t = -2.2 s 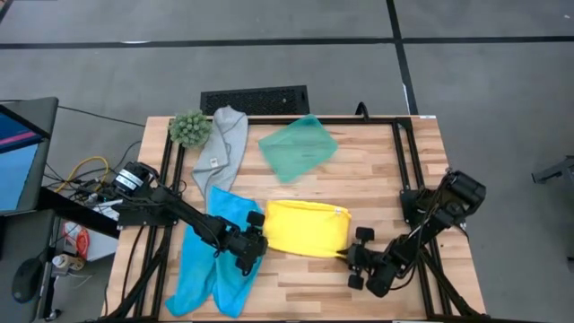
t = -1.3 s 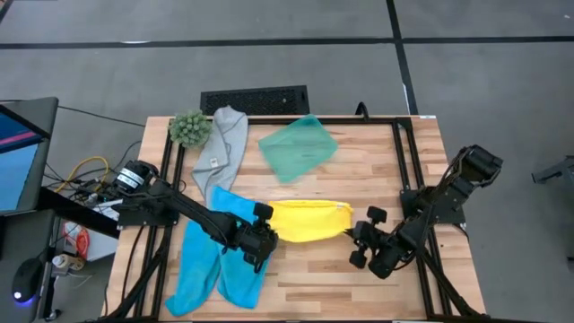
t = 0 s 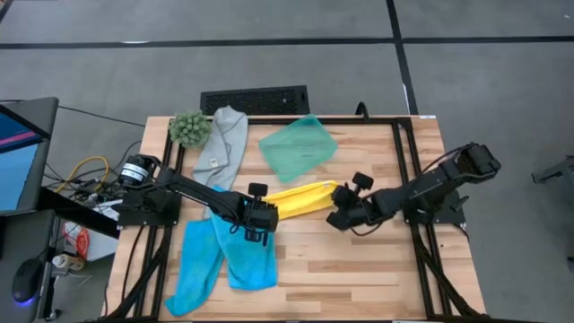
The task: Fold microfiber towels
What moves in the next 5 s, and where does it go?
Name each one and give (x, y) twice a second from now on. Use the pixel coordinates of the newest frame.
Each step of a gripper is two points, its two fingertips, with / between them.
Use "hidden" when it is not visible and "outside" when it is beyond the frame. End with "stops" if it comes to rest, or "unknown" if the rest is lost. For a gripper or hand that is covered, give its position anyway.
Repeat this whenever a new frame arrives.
blue microfiber towel with tag: (245, 242) (245, 242) (245, 242) (246, 241) (242, 242) (235, 244) (228, 245) stops
robot's left gripper: (265, 210)/(265, 211) (265, 210)/(265, 210) (266, 203)/(266, 211) (255, 199)/(255, 211) (245, 219)/(246, 231) (224, 227)/(228, 239) (232, 211)/(239, 223) (281, 203)/(284, 215) (284, 201)/(286, 209) (279, 200)/(282, 207) (277, 205)/(279, 211)
robot's right gripper: (333, 192)/(334, 191) (333, 187)/(334, 186) (333, 184)/(336, 181) (333, 181)/(339, 174) (324, 189)/(330, 181) (319, 196)/(324, 190) (318, 195)/(322, 189) (319, 190)/(323, 185) (318, 187)/(322, 182) (316, 188)/(321, 182) (318, 183)/(323, 179)

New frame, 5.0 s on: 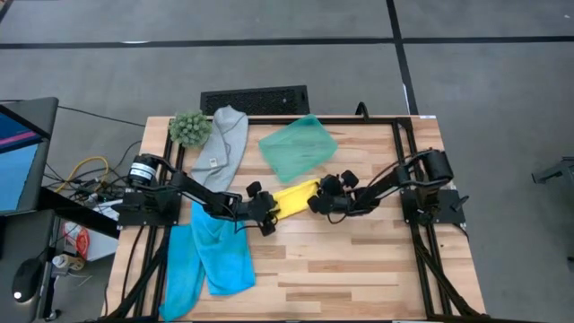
yellow microfiber towel: (297, 199) (302, 208) (306, 213) (306, 213) (306, 213) (298, 212) (290, 211) (292, 212) (294, 212) (291, 214) (288, 215)
robot's left gripper: (277, 205)/(279, 211) (280, 211)/(280, 218) (283, 211)/(284, 218) (284, 211)/(284, 218) (284, 211)/(285, 218) (285, 213)/(285, 220) (287, 211)/(287, 218) (268, 211)/(269, 216) (275, 215)/(275, 215) (285, 217)/(285, 217) (286, 215)/(286, 216)
robot's right gripper: (318, 183)/(323, 179) (326, 184)/(331, 180) (343, 212)/(352, 207) (336, 216)/(349, 212) (340, 215)/(344, 214) (332, 214)/(333, 214) (317, 207)/(317, 207) (321, 207)/(321, 206) (317, 209)/(317, 209) (307, 207)/(307, 207) (294, 218)/(295, 218)

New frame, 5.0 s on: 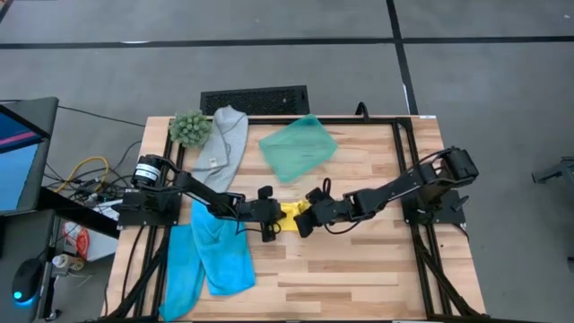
robot's left gripper: (286, 215)/(286, 216) (287, 215)/(287, 216) (287, 215)/(287, 216) (287, 215)/(287, 216) (287, 216)/(287, 217) (285, 214)/(285, 214) (277, 205)/(277, 205) (287, 225)/(287, 225) (281, 223)/(281, 223) (284, 214)/(284, 214) (276, 212)/(276, 212)
robot's right gripper: (294, 218)/(295, 218) (285, 223)/(286, 222) (286, 221)/(288, 219) (282, 223)/(289, 216) (302, 218)/(309, 213) (303, 221)/(307, 218) (301, 221)/(304, 218) (300, 223)/(303, 220) (299, 227)/(302, 224) (300, 216)/(302, 211) (300, 210)/(302, 206)

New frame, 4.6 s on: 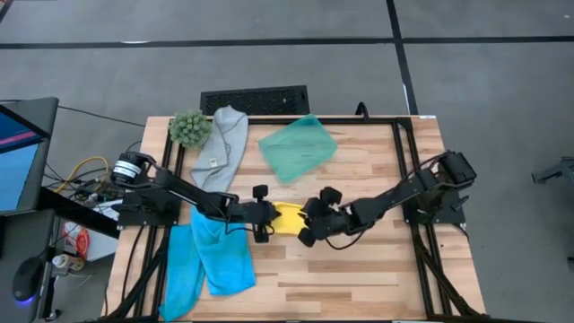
yellow microfiber towel: (289, 218) (285, 215) (287, 216) (287, 215) (286, 213) (283, 212) (281, 211) (283, 218) (283, 187) (292, 163) (302, 144)
robot's left gripper: (281, 214)/(281, 214) (276, 212)/(276, 212) (282, 221)/(282, 221) (278, 225)/(278, 225) (276, 221)/(276, 221) (275, 222)/(275, 222) (274, 220)/(274, 220) (272, 216)/(272, 216) (255, 203)/(255, 203) stops
robot's right gripper: (299, 213)/(301, 208) (299, 211)/(302, 207) (294, 216)/(296, 212) (295, 230)/(297, 225) (293, 204)/(297, 197) (287, 208)/(294, 195) (286, 211)/(290, 205) (287, 213)/(288, 212) (286, 182)/(287, 181) (305, 137)/(306, 137) (309, 137)/(311, 136)

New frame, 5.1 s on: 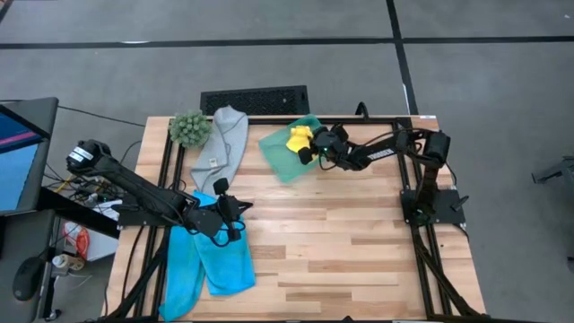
blue microfiber towel with tag: (224, 246) (224, 246) (224, 246) (224, 245) (224, 243) (224, 240) (234, 229) (244, 219) (254, 216) (263, 213) (283, 205)
robot's left gripper: (253, 204)/(253, 204) (253, 205)/(253, 205) (247, 216)/(247, 216) (240, 236)/(239, 243) (248, 267)/(243, 278) (253, 270)/(249, 278) (269, 246)/(269, 246) (281, 220)/(281, 220) (281, 207)/(281, 207) (277, 199)/(277, 199) (276, 186)/(276, 186)
robot's right gripper: (308, 137)/(310, 136) (311, 135)/(320, 127) (307, 144)/(314, 136) (289, 207)/(293, 194) (284, 239)/(286, 224) (286, 241)/(287, 226) (289, 250)/(291, 235) (285, 234)/(290, 219) (281, 224)/(286, 209) (284, 225)/(287, 217) (313, 210)/(314, 210)

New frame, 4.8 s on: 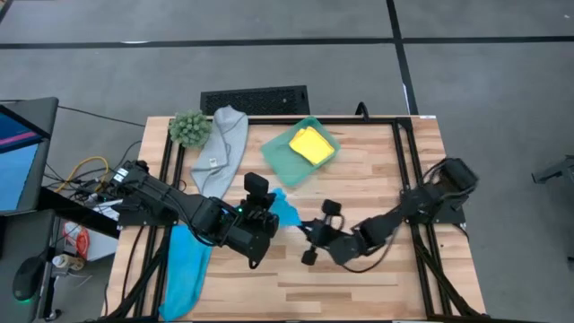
blue microfiber towel with tag: (269, 212) (303, 195) (308, 179) (305, 175) (301, 187) (300, 204) (299, 222) (299, 229) stops
robot's left gripper: (276, 193)/(276, 193) (279, 172)/(279, 172) (278, 148)/(278, 148) (280, 127)/(280, 127) (276, 186)/(276, 186) (269, 228)/(270, 232) (271, 225)/(273, 232) (316, 224)/(316, 231) (314, 224)/(313, 237) (314, 223)/(315, 238) (309, 210)/(311, 224)
robot's right gripper: (294, 221)/(294, 220) (338, 174)/(338, 173) (339, 173)/(339, 173) (351, 141)/(351, 141) (343, 204)/(343, 204) (330, 249)/(330, 249) (330, 265)/(330, 265) (331, 276)/(331, 276) stops

